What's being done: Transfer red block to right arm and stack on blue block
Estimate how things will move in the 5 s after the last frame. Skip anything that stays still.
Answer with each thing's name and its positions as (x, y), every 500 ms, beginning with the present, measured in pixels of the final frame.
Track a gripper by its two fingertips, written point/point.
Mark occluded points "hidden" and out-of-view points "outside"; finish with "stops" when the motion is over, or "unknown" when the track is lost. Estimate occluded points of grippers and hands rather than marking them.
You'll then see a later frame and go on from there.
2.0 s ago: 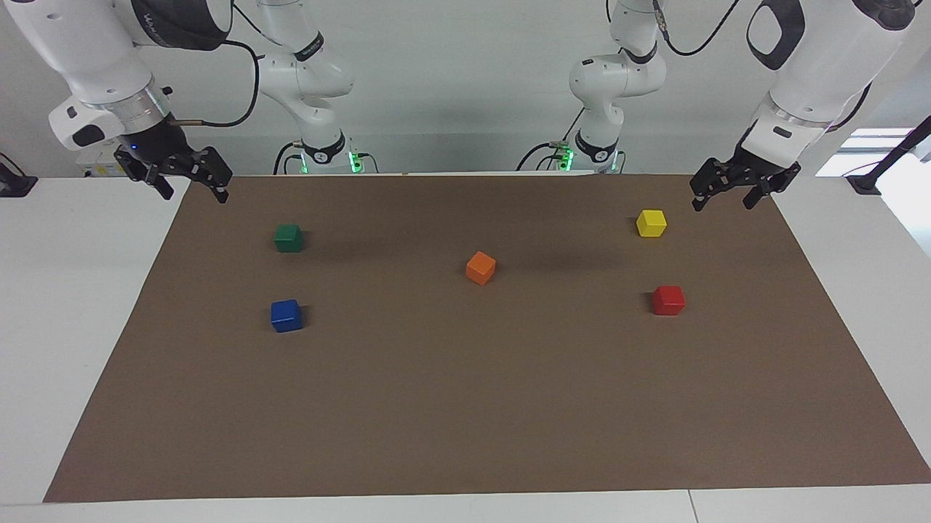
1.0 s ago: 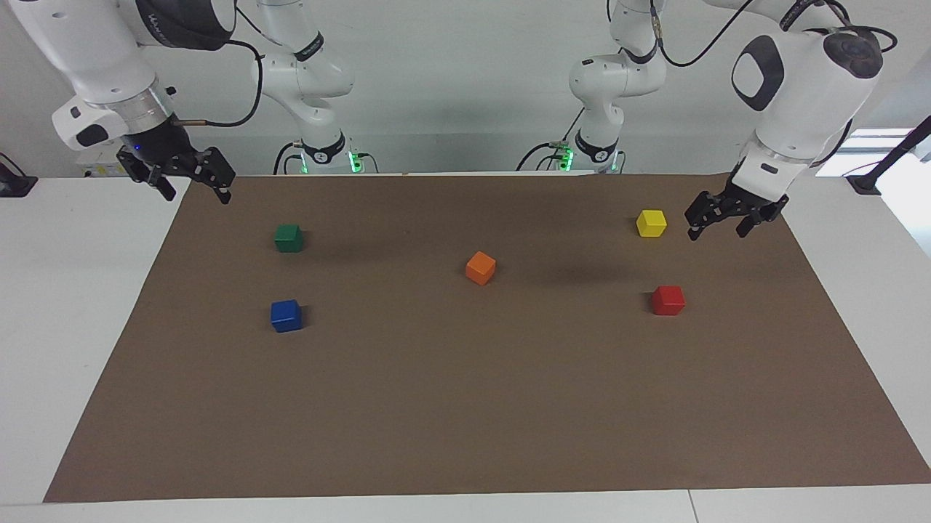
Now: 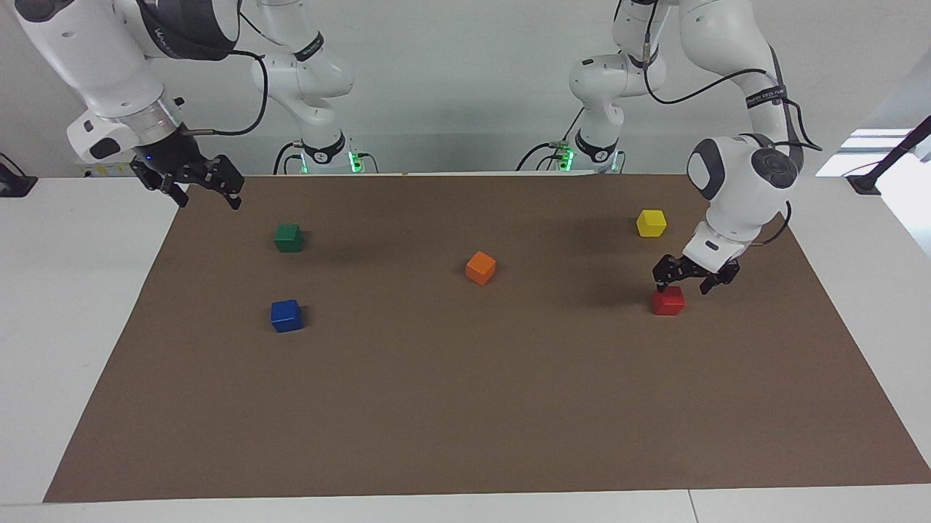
red block: (668, 299) (668, 299) (668, 299) (669, 296) (644, 259) (574, 227) (494, 197) (453, 190) (427, 196) (410, 196) (408, 196)
robot's left gripper: (662, 290)/(703, 291) (653, 297)/(691, 298) (649, 306)/(687, 307) (657, 304)/(678, 302) (644, 273)/(659, 264) (561, 218)/(569, 204) (484, 211)/(487, 196) (447, 205)/(446, 188) (430, 219)/(421, 200) (409, 216)/(402, 196) (408, 216)/(401, 197)
robot's right gripper: (186, 202)/(235, 204) (189, 204)/(238, 207) (192, 206)/(241, 208) (245, 218)/(281, 205) (298, 231)/(310, 198) (344, 236)/(334, 203) (353, 228)/(328, 196) (371, 224)/(345, 193) (390, 225)/(366, 196) (409, 229)/(387, 200) (422, 228)/(400, 200)

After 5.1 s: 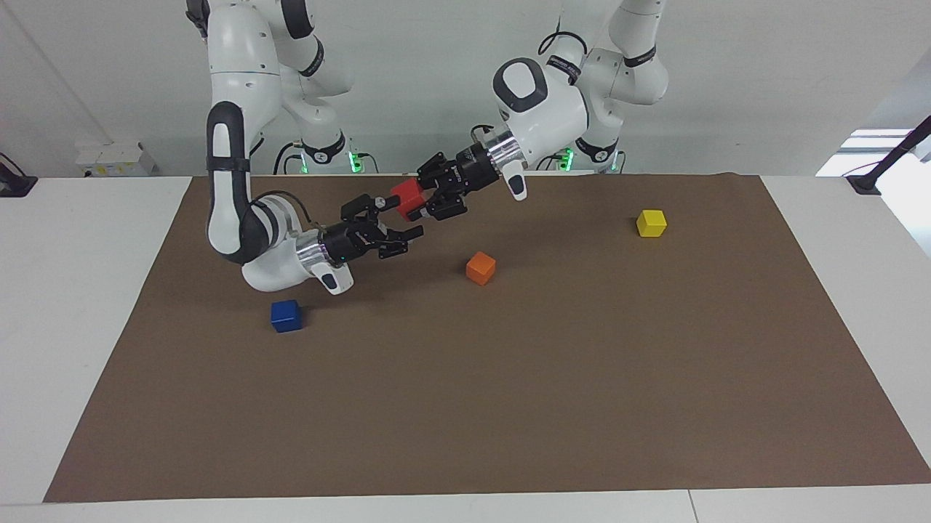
red block: (409, 196) (409, 196) (409, 196) (407, 198) (407, 198) (406, 202) (406, 204) (404, 219) (383, 220) (314, 247) (255, 250)
robot's left gripper: (408, 217)/(401, 197) (407, 216)/(400, 196) (406, 216)/(400, 197) (407, 217)/(401, 198) (406, 217)/(401, 198) (415, 222)/(404, 190) (450, 240)/(438, 205) (530, 269)/(520, 237) (606, 278)/(605, 252) (661, 264)/(684, 248) (686, 233)/(727, 229)
robot's right gripper: (422, 228)/(401, 200) (422, 227)/(400, 199) (421, 224)/(399, 194) (420, 216)/(407, 198) (420, 216)/(407, 198) (417, 220)/(404, 202) (416, 222)/(404, 205) (415, 233)/(405, 216) (384, 238)/(388, 226) (298, 257)/(319, 255) (236, 256)/(264, 256)

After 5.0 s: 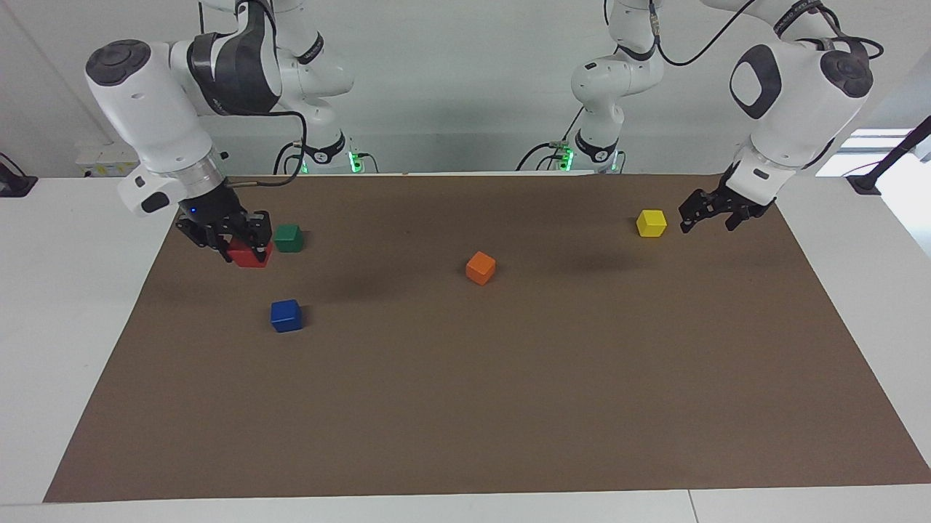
red block: (250, 250) (249, 284) (260, 304) (272, 306) stops
robot's left gripper: (687, 230)/(728, 227) (695, 193)/(742, 193) (667, 194)/(714, 195) (674, 188)/(721, 188) (675, 190)/(722, 190) stops
robot's right gripper: (233, 257)/(261, 257) (231, 293)/(259, 292) (249, 317)/(277, 314) (261, 314)/(287, 311) stops

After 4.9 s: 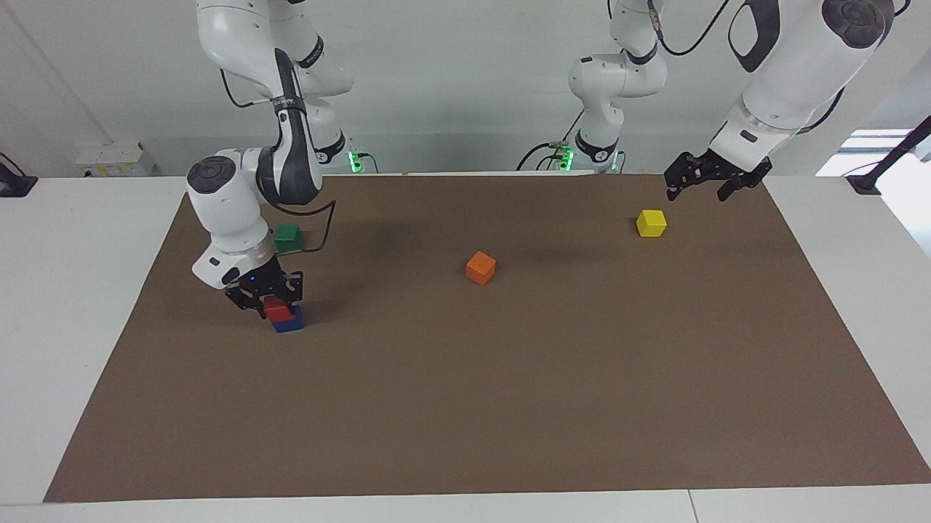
robot's right gripper: (265, 315)/(291, 311) (265, 315)/(291, 311) (256, 314)/(299, 308) (247, 310)/(292, 303) (236, 281)/(284, 274) (222, 224)/(272, 218) (181, 197)/(236, 196) (171, 199)/(225, 198) (185, 198)/(237, 195) stops

